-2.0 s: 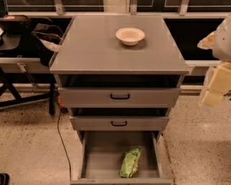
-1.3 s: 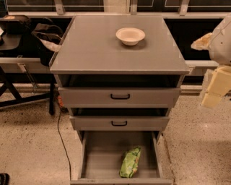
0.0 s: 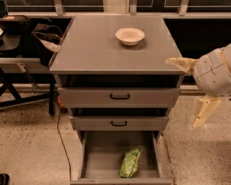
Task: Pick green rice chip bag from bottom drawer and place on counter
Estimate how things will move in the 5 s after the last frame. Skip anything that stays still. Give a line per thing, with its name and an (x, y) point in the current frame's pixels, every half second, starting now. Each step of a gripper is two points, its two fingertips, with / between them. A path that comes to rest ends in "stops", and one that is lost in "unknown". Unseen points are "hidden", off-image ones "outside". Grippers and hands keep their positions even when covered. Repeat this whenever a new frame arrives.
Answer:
robot gripper: (166, 61)/(192, 128) (163, 63)/(191, 130) (160, 68)/(186, 134) (152, 81)/(176, 142) (145, 96)/(166, 151) (143, 96)/(164, 151) (140, 96)/(159, 148) (133, 99)/(151, 147) (128, 103)/(145, 148) (125, 108)/(140, 151) (124, 110)/(139, 152)

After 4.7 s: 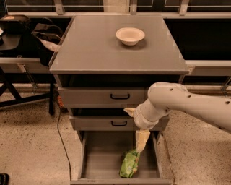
robot gripper: (124, 109)/(139, 151) (124, 110)/(139, 152) (124, 112)/(138, 154) (124, 115)/(138, 156) (122, 120)/(136, 160) (121, 123)/(135, 162) (121, 123)/(135, 161) (123, 124)/(134, 160) (121, 129)/(133, 163) (121, 130)/(132, 164) (121, 133)/(131, 167)

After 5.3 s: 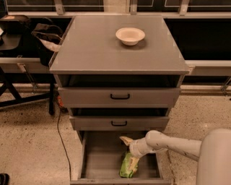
robot gripper: (120, 137)/(130, 170) (120, 141)/(130, 174) (119, 144)/(130, 176) (121, 143)/(131, 175) (122, 141)/(131, 173) (122, 142)/(133, 173) (120, 143)/(133, 173) (118, 146)/(134, 174) (116, 149)/(133, 176) (117, 153)/(130, 174) (118, 157)/(127, 171)

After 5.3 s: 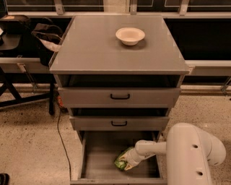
green rice chip bag: (127, 158) (127, 159) (127, 159) (126, 158) (126, 156) (128, 153) (130, 147) (130, 147) (130, 146) (131, 144) (133, 138)
robot gripper: (119, 160)/(125, 169) (119, 160)/(125, 169) (120, 160)/(125, 168) (120, 159)/(125, 167) (122, 157)/(126, 164) (125, 153)/(129, 160) (129, 146)/(133, 153) (130, 145)/(134, 153) (130, 144)/(134, 152) (131, 141)/(136, 150) (134, 135)/(140, 144)

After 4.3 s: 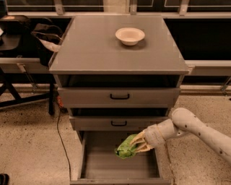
green rice chip bag: (130, 146) (132, 140) (134, 135) (135, 129) (137, 119) (137, 107) (137, 100) (138, 85) (140, 65) (143, 46) (145, 35)
robot gripper: (130, 143)/(135, 152) (133, 137)/(138, 146) (135, 132)/(141, 141) (138, 126)/(143, 136) (139, 115)/(146, 126) (140, 103)/(148, 115) (139, 95)/(146, 107) (140, 78)/(147, 92) (142, 56)/(147, 71) (143, 35)/(146, 50) (142, 23)/(144, 38)

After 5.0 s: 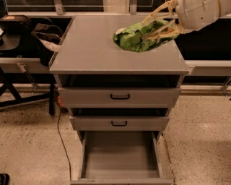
green rice chip bag: (145, 35) (140, 34) (137, 32) (133, 29) (130, 26) (130, 31) (129, 35) (128, 40) (127, 45) (127, 47) (129, 51)
white paper bowl: (130, 36) hidden hidden hidden (130, 36) (130, 36) hidden hidden (128, 31) (128, 32) (127, 35)
robot gripper: (142, 23)/(144, 38) (134, 22)/(137, 35) (128, 20)/(131, 32) (123, 18)/(127, 29) (118, 15)/(122, 26) (118, 20)/(122, 30) (117, 25)/(121, 35) (117, 30)/(120, 40) (116, 35)/(119, 46) (115, 34)/(121, 49) (110, 28)/(127, 56)

